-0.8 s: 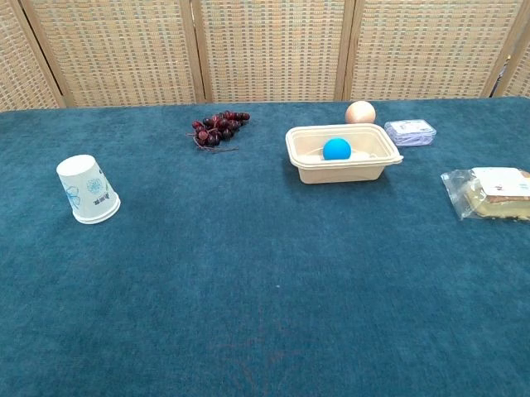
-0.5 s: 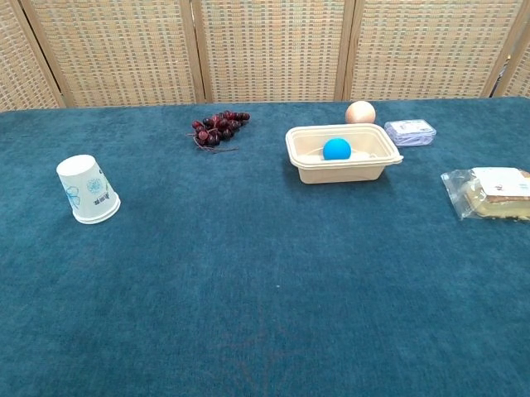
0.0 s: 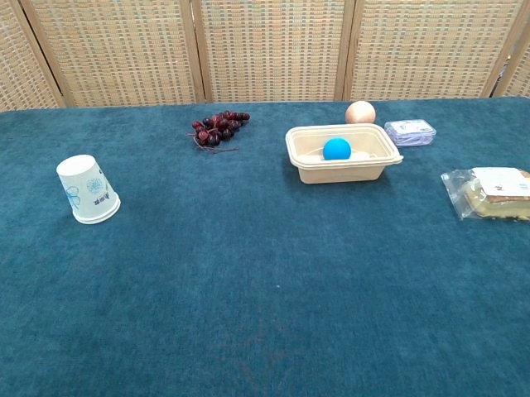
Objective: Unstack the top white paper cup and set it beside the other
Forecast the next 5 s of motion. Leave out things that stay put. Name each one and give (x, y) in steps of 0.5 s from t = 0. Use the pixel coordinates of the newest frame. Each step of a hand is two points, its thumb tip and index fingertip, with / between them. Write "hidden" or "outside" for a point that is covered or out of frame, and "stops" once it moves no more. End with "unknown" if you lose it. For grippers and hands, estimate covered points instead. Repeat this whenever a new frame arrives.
black and silver robot hand: outside outside outside outside (26, 151)/(59, 112) (39, 162)/(68, 125) (50, 171)/(75, 136) (61, 175)/(83, 142) (66, 180)/(87, 148) (68, 181)/(87, 151) (70, 180)/(87, 152)

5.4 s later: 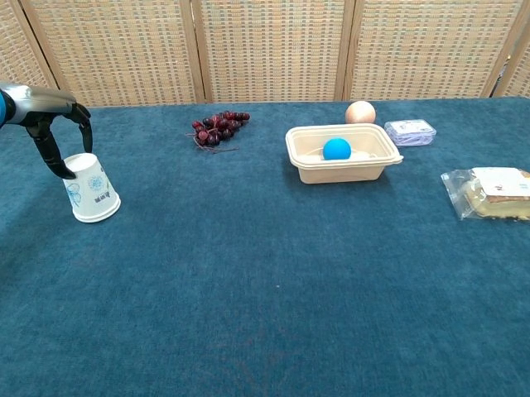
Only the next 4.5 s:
white paper cup with light blue flowers and text: (90, 186) (88, 173) (79, 155) (52, 110) (14, 118) (10, 154) (21, 174) (31, 185) (31, 193) (31, 193)
black and silver robot hand: (74, 177)/(89, 152) (71, 163)/(84, 139) (61, 145)/(75, 120) (28, 97)/(43, 69) outside (0, 158)/(8, 131) (5, 165)/(16, 139) (12, 177)/(29, 151) (6, 159)/(37, 108) (0, 99)/(12, 47)

